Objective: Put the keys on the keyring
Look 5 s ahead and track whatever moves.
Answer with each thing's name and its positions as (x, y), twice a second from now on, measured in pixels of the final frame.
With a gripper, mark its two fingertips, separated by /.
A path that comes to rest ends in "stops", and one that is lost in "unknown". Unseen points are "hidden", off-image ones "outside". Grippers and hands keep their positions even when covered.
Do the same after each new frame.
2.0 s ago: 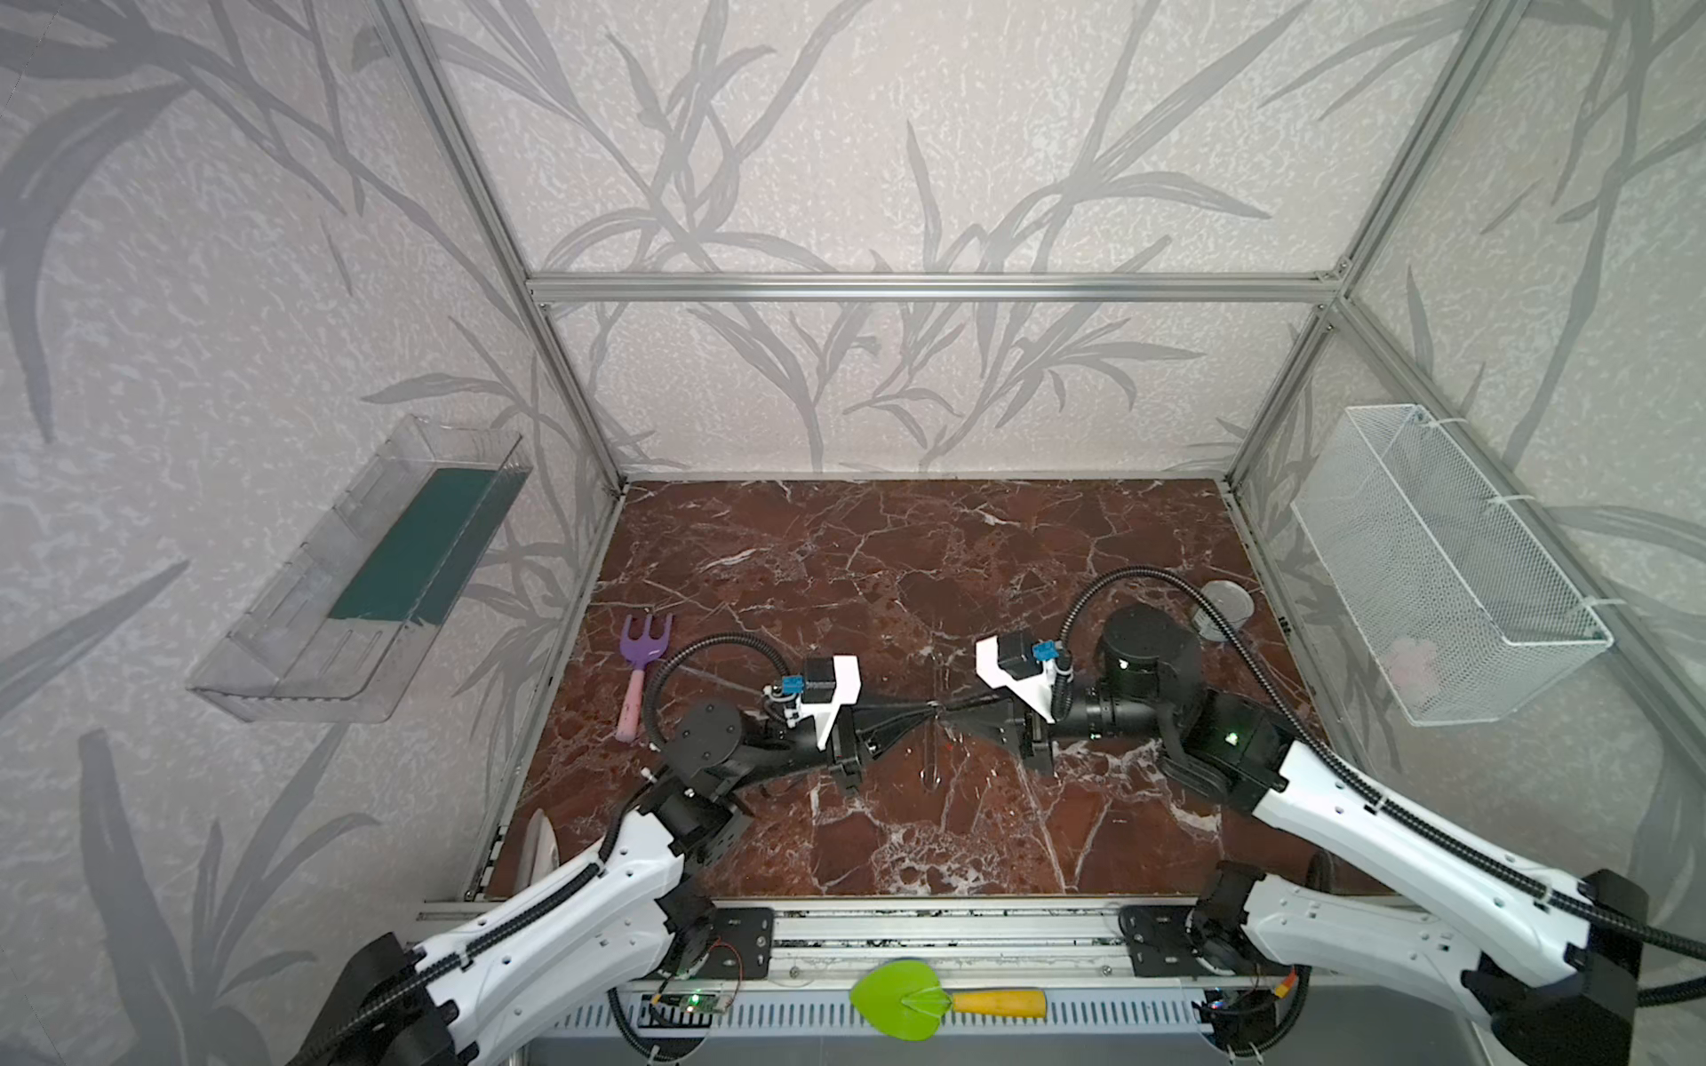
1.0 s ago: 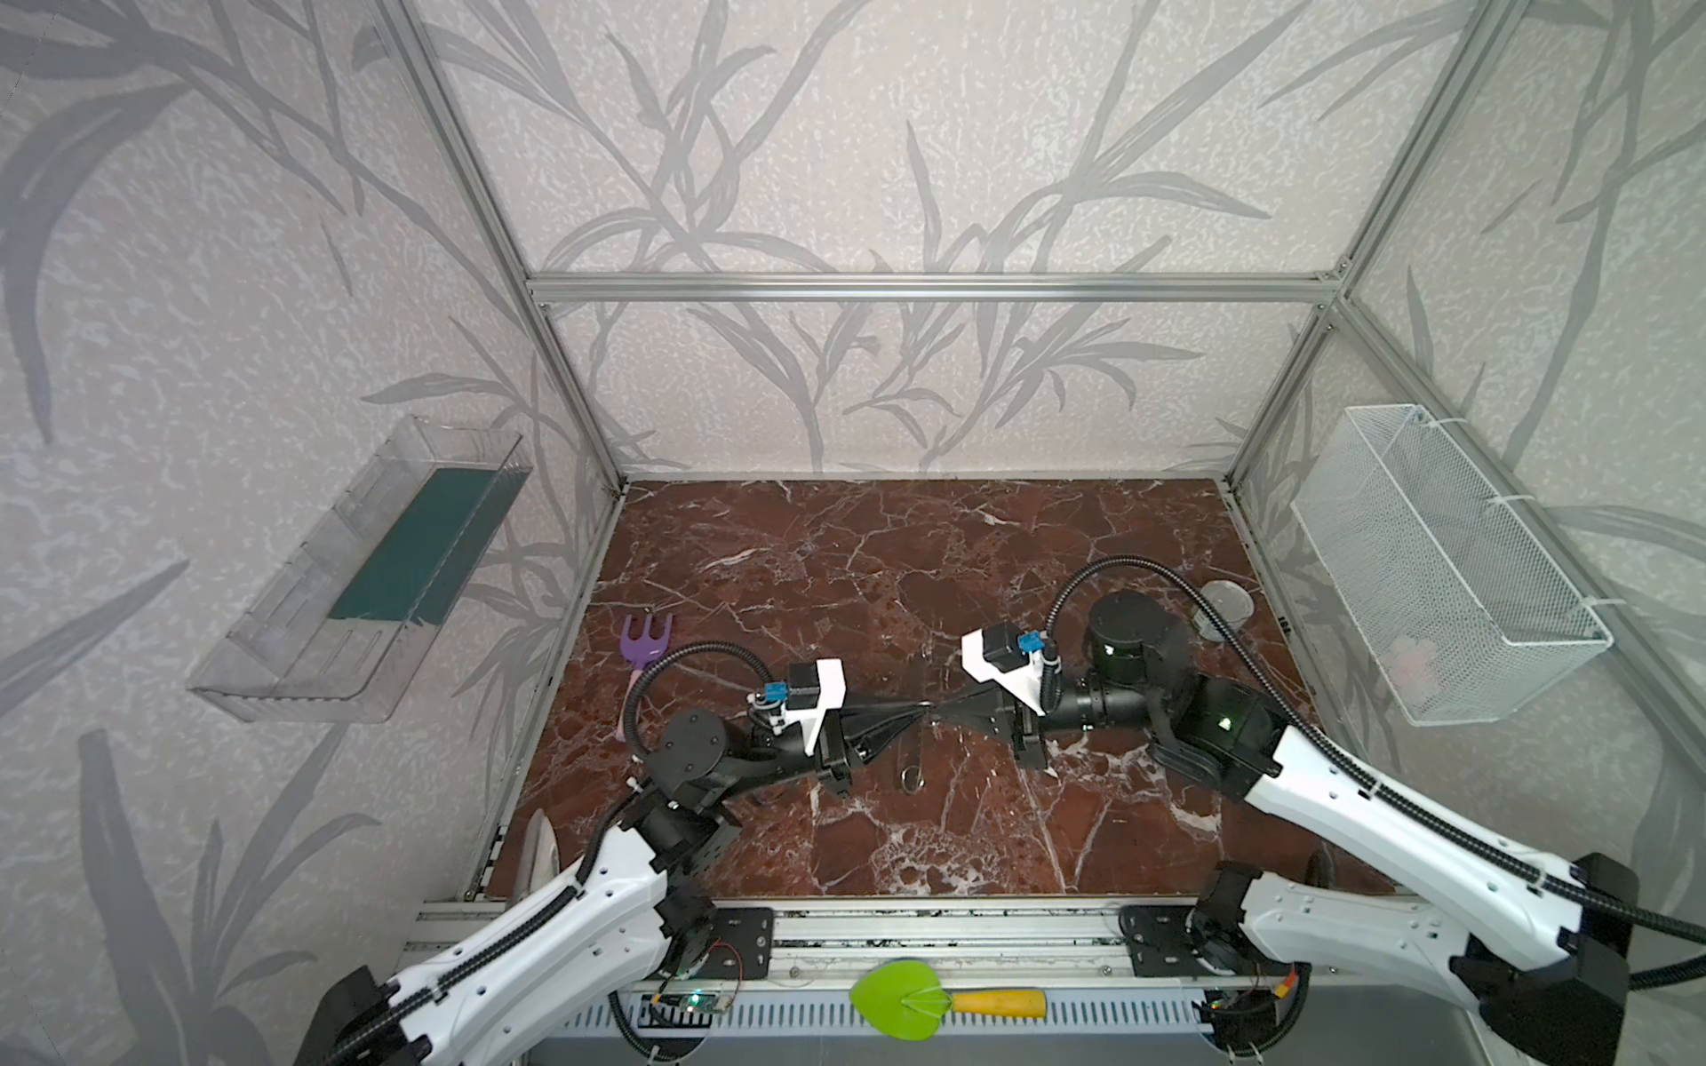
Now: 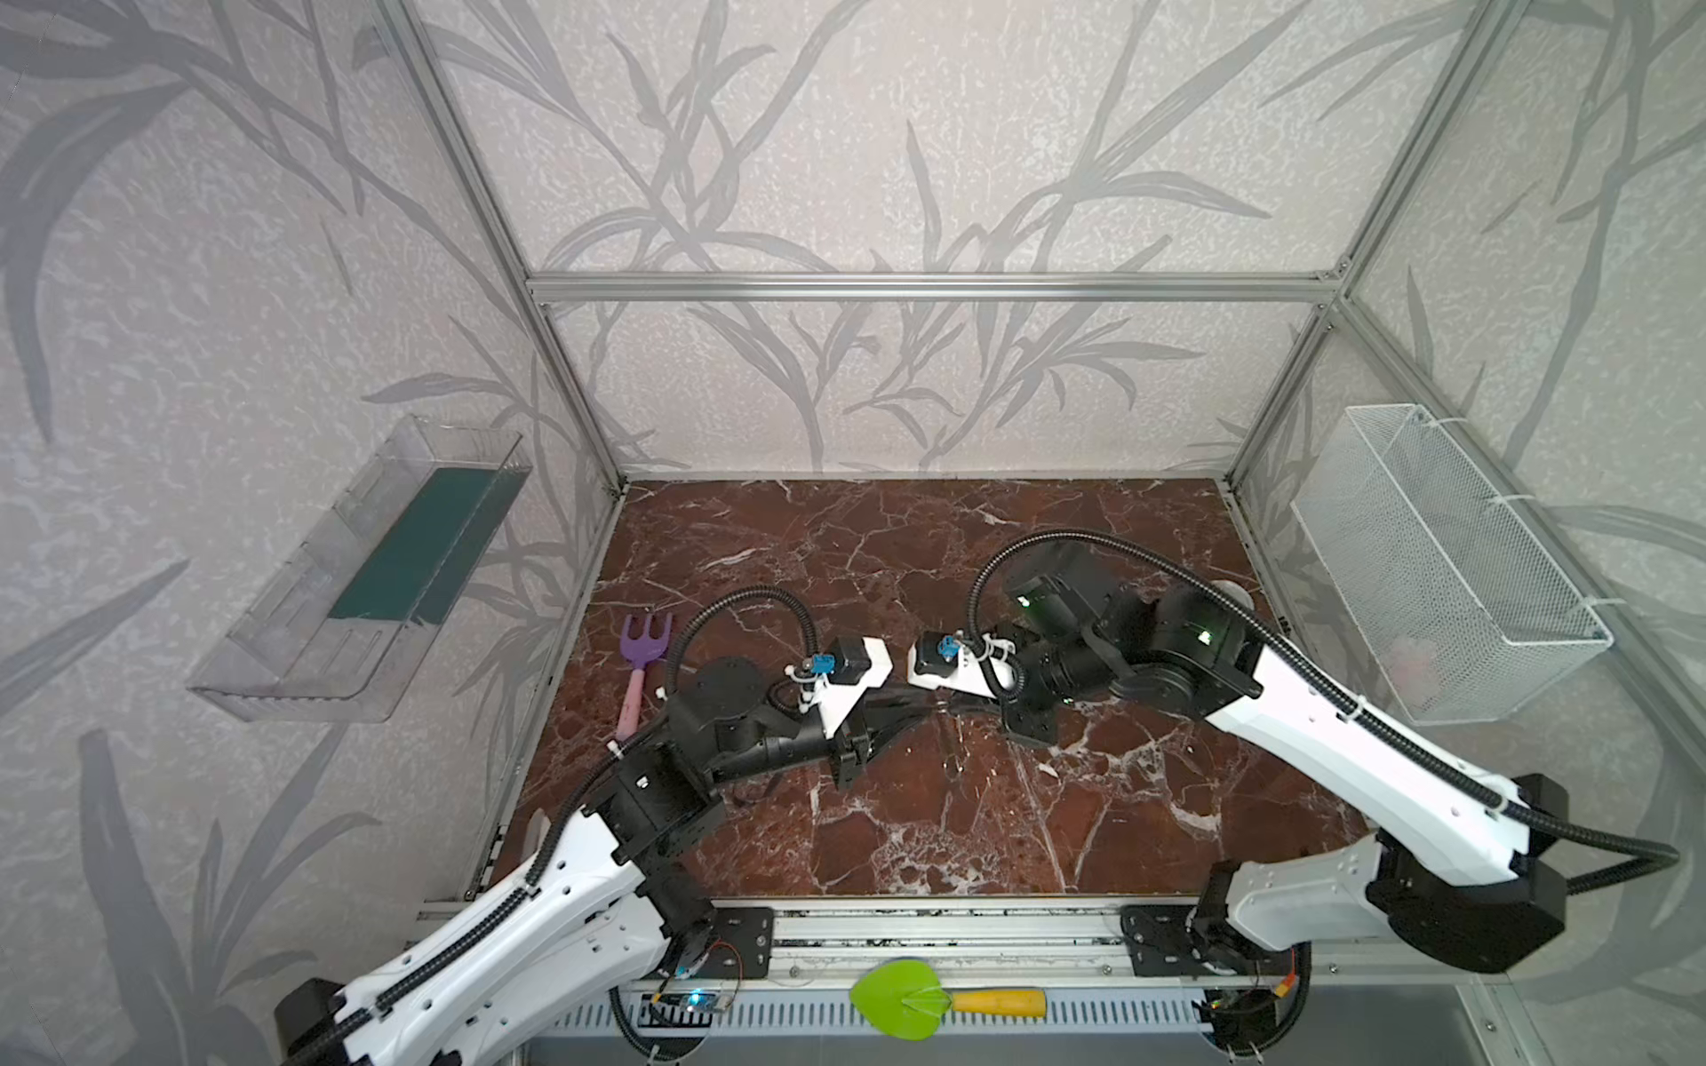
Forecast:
flat metal keyring plate: (946, 722) (952, 722) (954, 722) (951, 725) (946, 729) (939, 730) (932, 730) (930, 728) (928, 728) (923, 728) (912, 730)
right gripper: (941, 690)/(941, 698) (944, 690)/(944, 698) (949, 692)/(949, 700) (952, 698)/(952, 707) (952, 708)/(954, 718) (945, 706)/(948, 717) (947, 711)/(949, 721) (965, 730)/(968, 738) (940, 730)/(941, 740) (922, 732)/(923, 743) (914, 738)/(917, 749)

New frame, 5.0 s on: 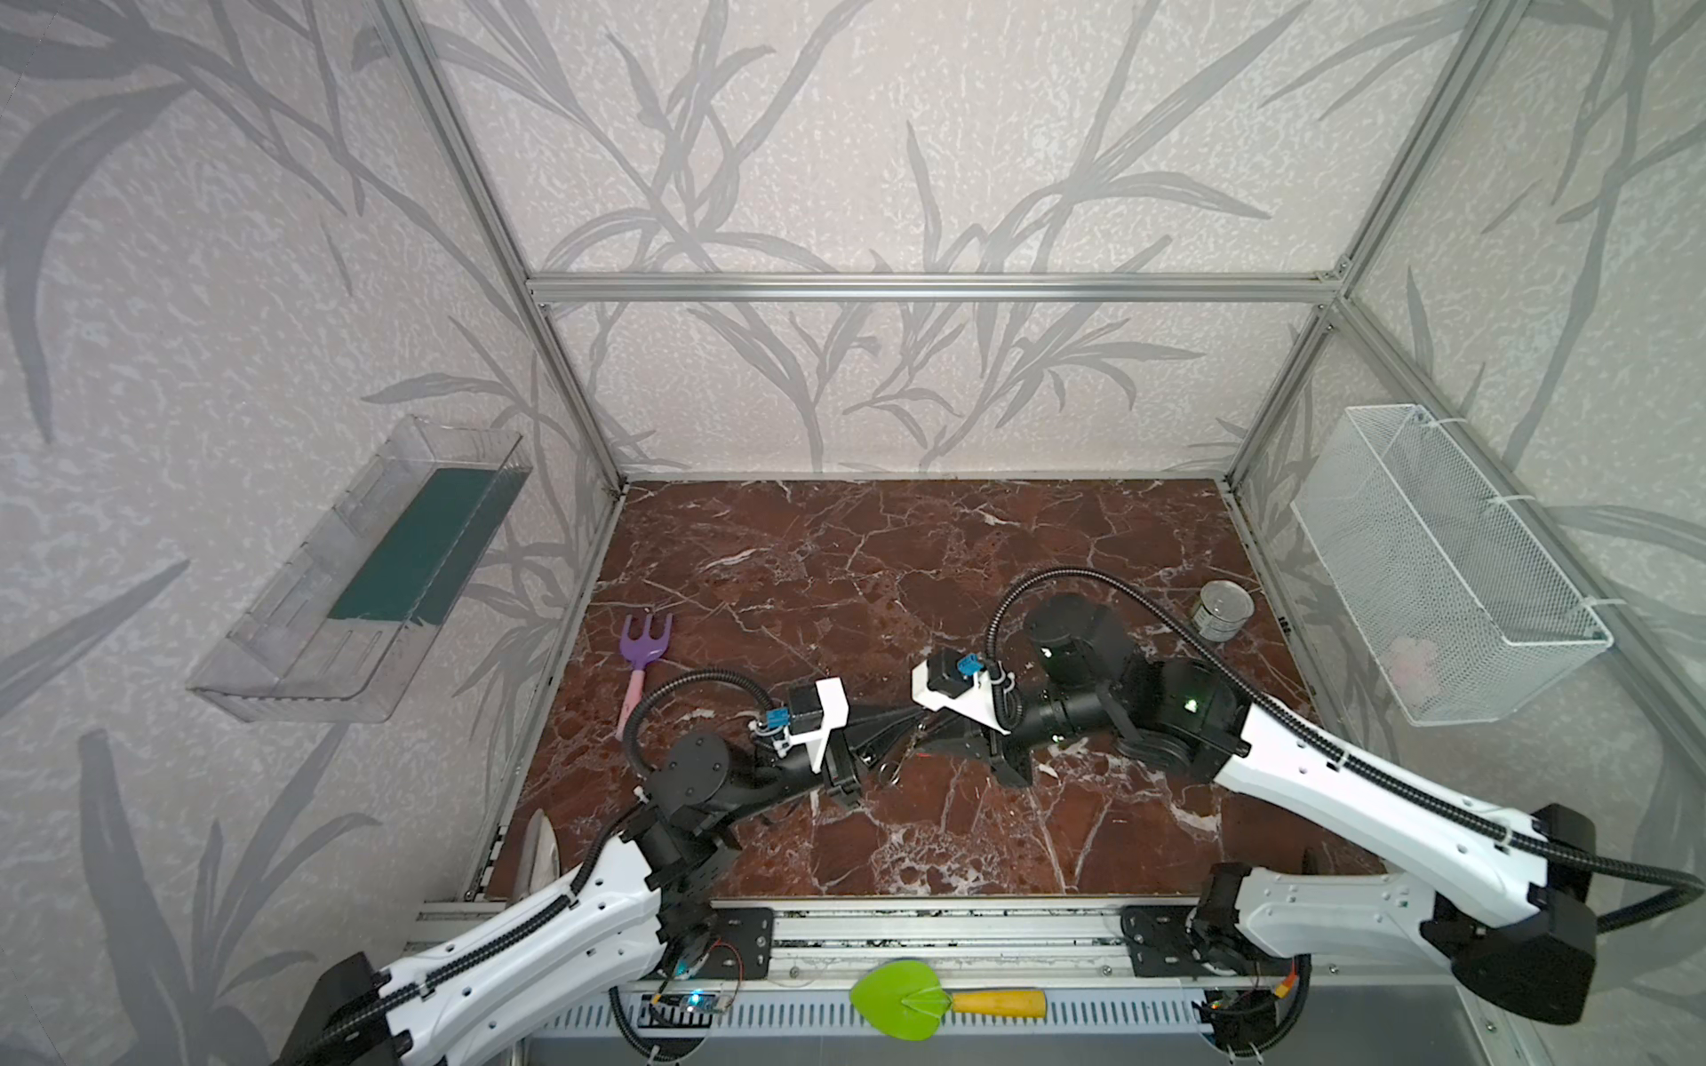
small red-headed key: hidden (949, 733) hidden hidden hidden (916, 764) (916, 766) (923, 761) (934, 740) (941, 728) hidden
right gripper: (914, 738)/(917, 749) (936, 741)/(933, 751) (942, 709)/(942, 717) (922, 710)/(922, 718) (922, 718)/(922, 726) (922, 723)/(922, 731) (923, 722)/(923, 731) (925, 716)/(925, 726) (932, 700)/(932, 709) (937, 690)/(937, 698) (941, 690)/(941, 698)

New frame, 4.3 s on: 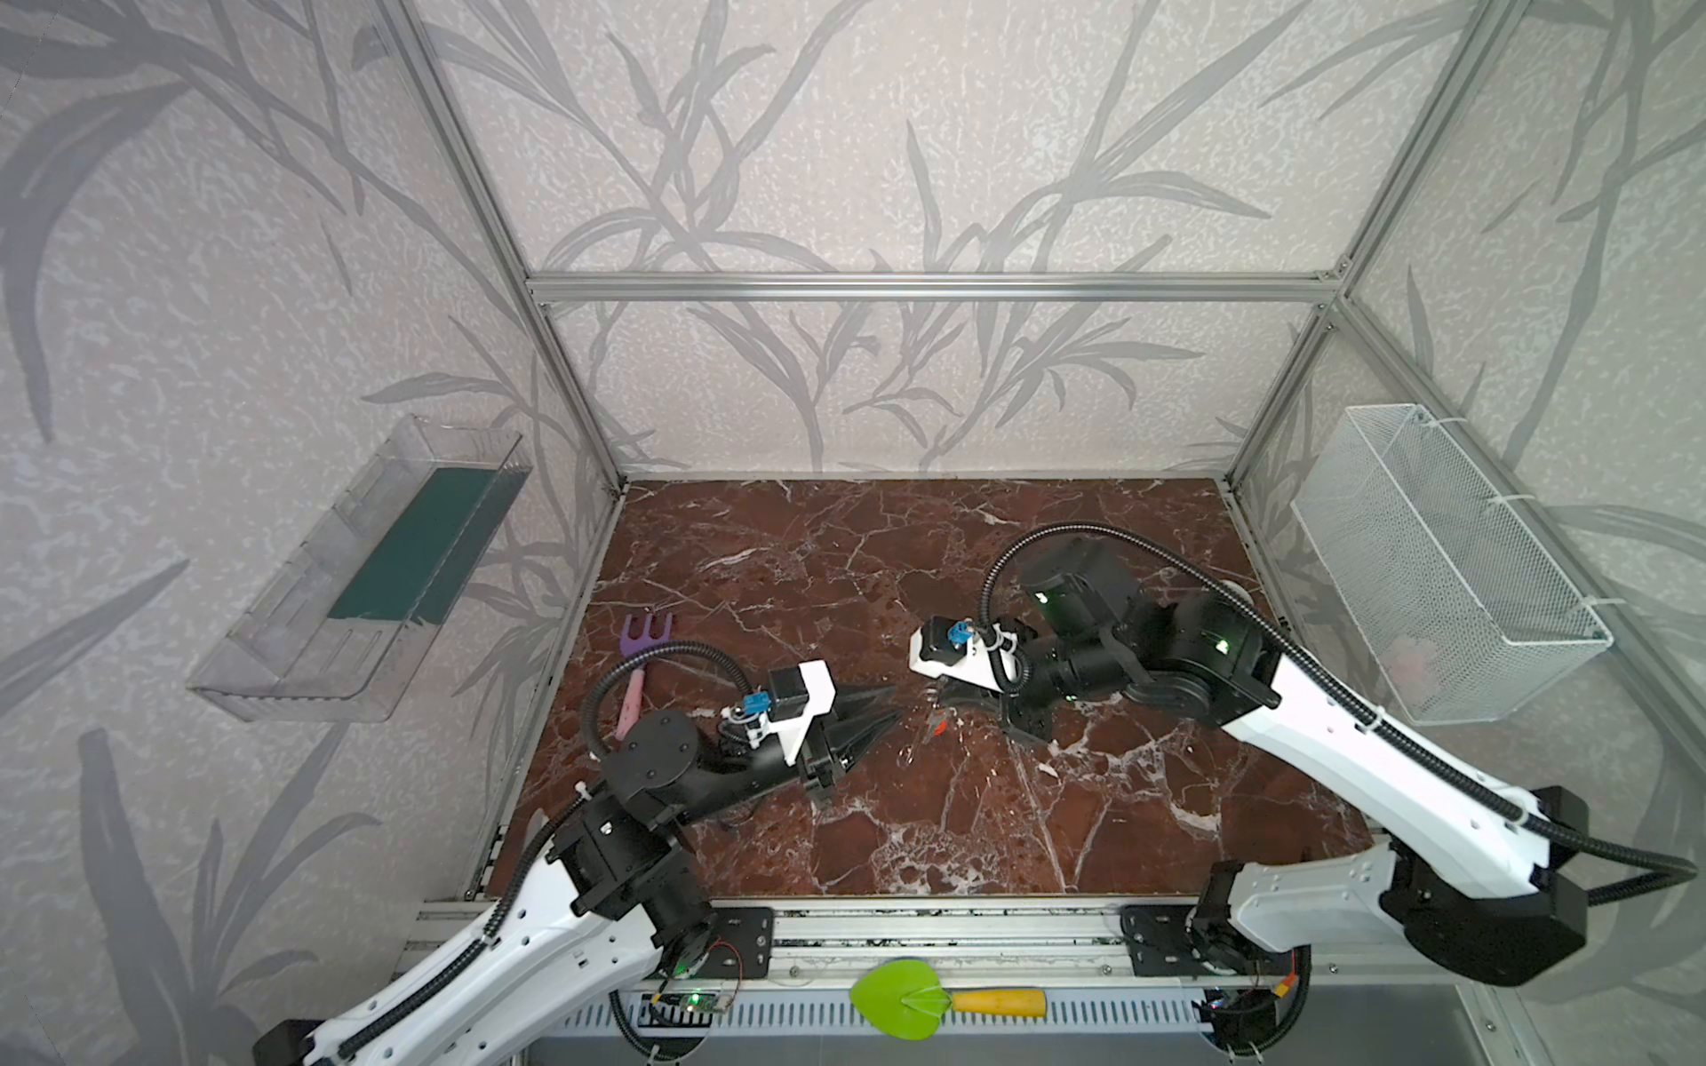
flat metal keyring plate: (922, 712) (931, 714) (939, 717) (947, 721) (952, 722) (952, 713) (945, 709) (940, 709) (937, 712) (942, 719) (955, 728)
left gripper: (890, 685)/(901, 712) (912, 690)/(919, 711) (934, 694)/(937, 710) (953, 699)/(953, 709) (958, 698)/(958, 705) (953, 687)/(953, 693) (948, 680)/(948, 685) (941, 681)/(941, 687) (937, 684)/(937, 689) (937, 689)/(937, 695) (941, 699)/(941, 704)
right gripper: (936, 690)/(936, 698) (939, 690)/(939, 698) (943, 690)/(943, 698) (948, 691)/(948, 699) (958, 702)/(959, 710) (963, 715)/(965, 723) (949, 701)/(949, 709) (943, 707)/(943, 715) (935, 717)/(935, 725) (938, 714)/(938, 722) (953, 699)/(953, 707)

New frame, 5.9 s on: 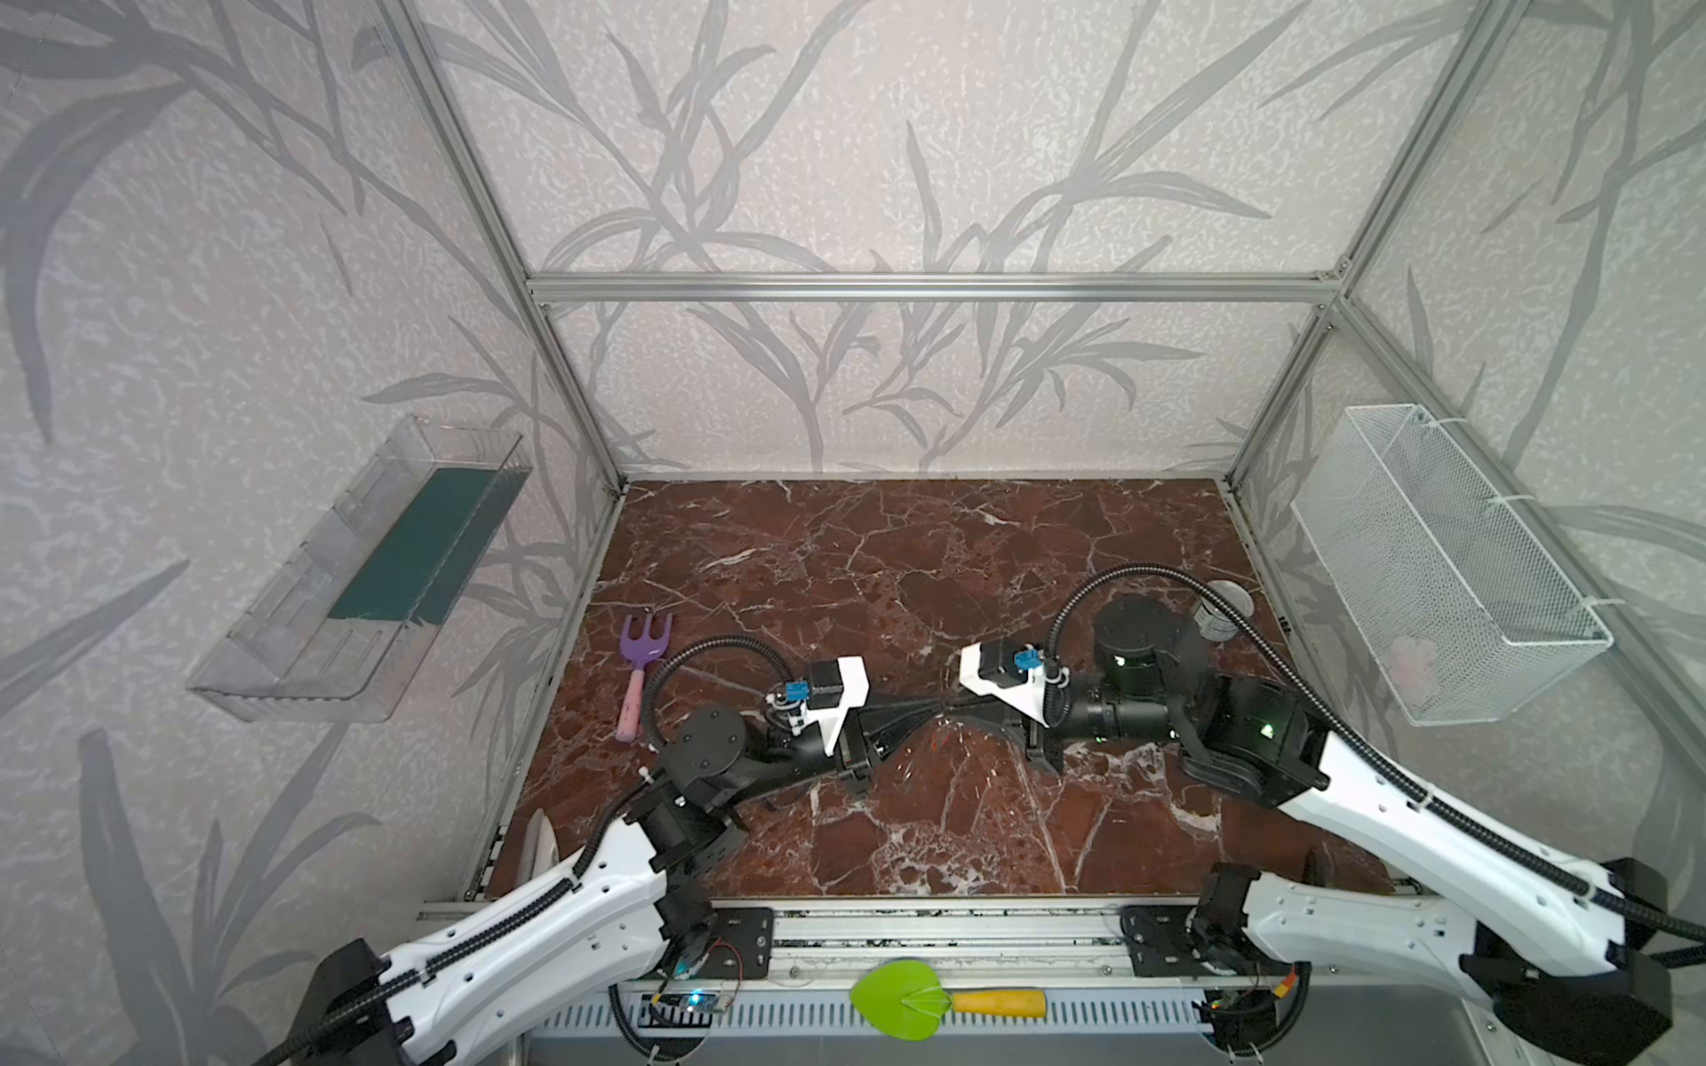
flat metal keyring plate: (954, 728) (952, 728) (948, 728) (944, 720) (944, 712) (945, 719) (946, 722) (947, 723) (955, 698) stops
small red-headed key: hidden hidden hidden hidden (954, 733) hidden hidden hidden (963, 711) (965, 698) hidden
left gripper: (944, 701)/(944, 706) (941, 702)/(941, 708) (936, 704)/(936, 709) (928, 694)/(932, 704) (927, 683)/(934, 699) (944, 692)/(945, 705) (952, 696)/(952, 706) (962, 696)/(962, 704) (962, 670)/(962, 678) (959, 655)/(959, 661) (957, 653)/(957, 658)
right gripper: (946, 704)/(946, 712) (944, 702)/(944, 710) (940, 701)/(940, 709) (938, 694)/(938, 702) (941, 686)/(941, 694) (945, 690)/(945, 698) (947, 690)/(947, 698) (957, 690)/(957, 698) (960, 682)/(960, 690) (962, 679)/(959, 687) (957, 666)/(954, 674)

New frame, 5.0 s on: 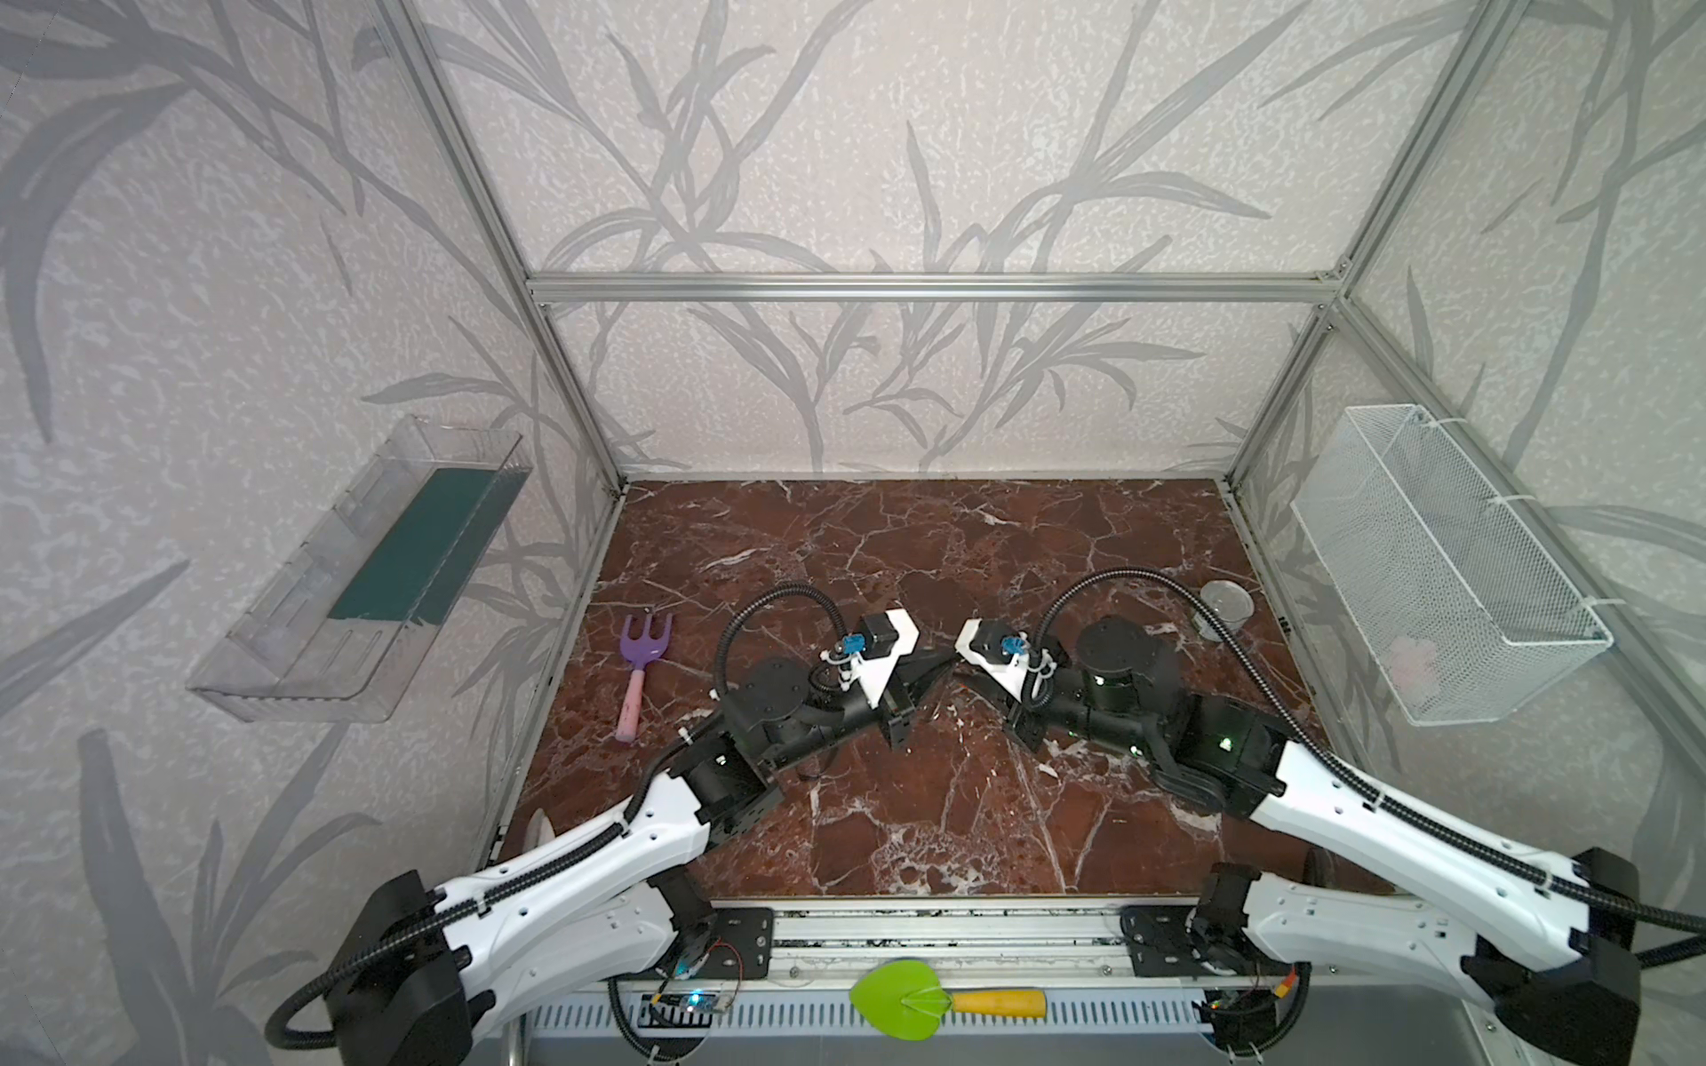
flat metal keyring plate: (957, 685) (954, 685) (951, 685) (943, 678) (929, 661) (918, 647) (925, 642) (935, 629) (951, 598) stops
left gripper: (957, 653)/(957, 658) (955, 654)/(955, 659) (953, 655)/(953, 660) (944, 649)/(945, 654) (924, 632)/(928, 637) (910, 617)/(916, 623) (917, 613)/(922, 618) (909, 616)/(915, 621) (890, 627)/(901, 637) (905, 628)/(924, 647) (925, 626)/(936, 642)
right gripper: (957, 666)/(954, 674) (955, 680)/(953, 688) (953, 693)/(952, 701) (951, 702)/(951, 711) (950, 706)/(948, 717) (947, 701)/(944, 715) (938, 664)/(930, 680) (932, 635)/(934, 658) (961, 623)/(958, 631) (955, 608)/(952, 616) (957, 608)/(954, 616)

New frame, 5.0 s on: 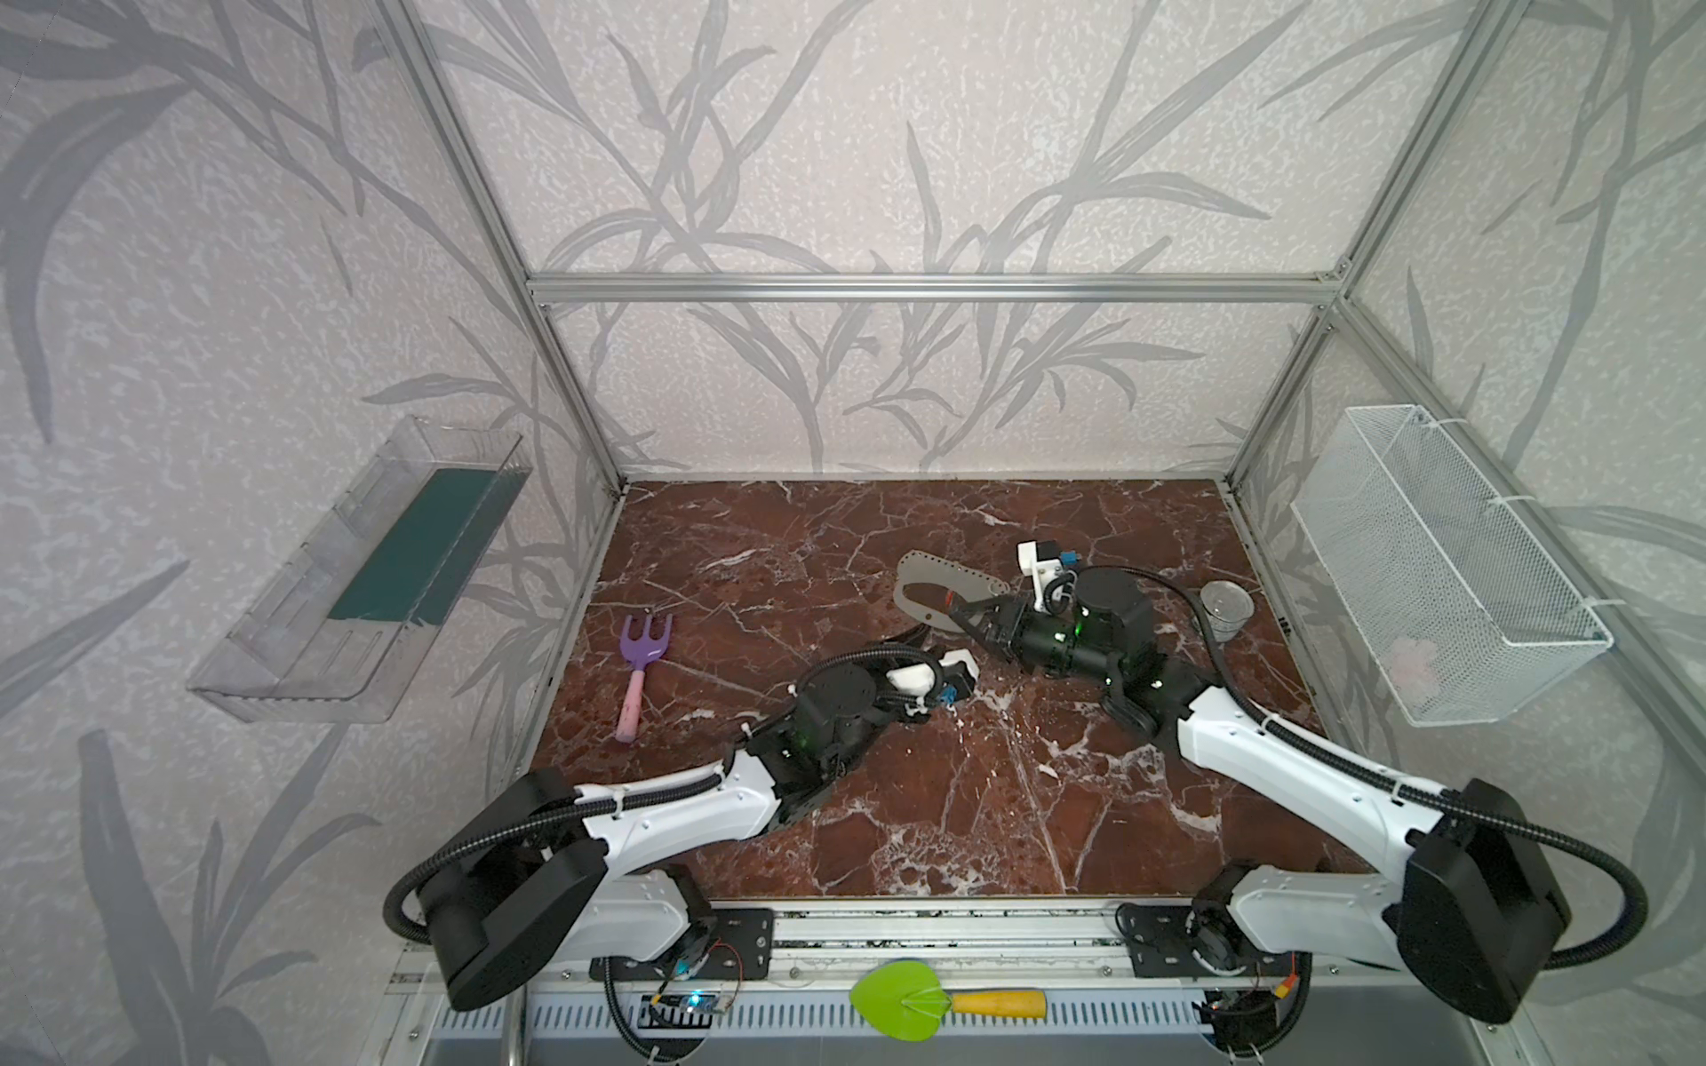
flat metal keyring plate: (946, 589) (955, 587) (960, 591) (965, 597) (965, 605) (979, 607) (967, 589) (956, 582) (965, 589) (968, 602) (970, 610)
small red-headed key: (952, 602) hidden hidden hidden hidden hidden hidden hidden hidden hidden (992, 626)
left gripper: (925, 626)/(936, 642) (925, 617)/(938, 638) (932, 616)/(947, 636) (941, 616)/(957, 634) (978, 616)/(986, 629) (1000, 596)/(1005, 607) (973, 570)/(976, 582) (958, 569)/(949, 583) (992, 565)/(978, 581) (972, 578)/(962, 596) (960, 586)/(952, 605)
right gripper: (957, 608)/(954, 616) (966, 608)/(963, 616) (971, 612)/(968, 620) (976, 618)/(973, 626) (986, 613)/(984, 624) (1010, 595)/(1009, 614) (1040, 583)/(1044, 601) (1041, 602)/(1044, 618) (1050, 616)/(1053, 629) (1062, 616)/(1066, 631) (1069, 616)/(1074, 632)

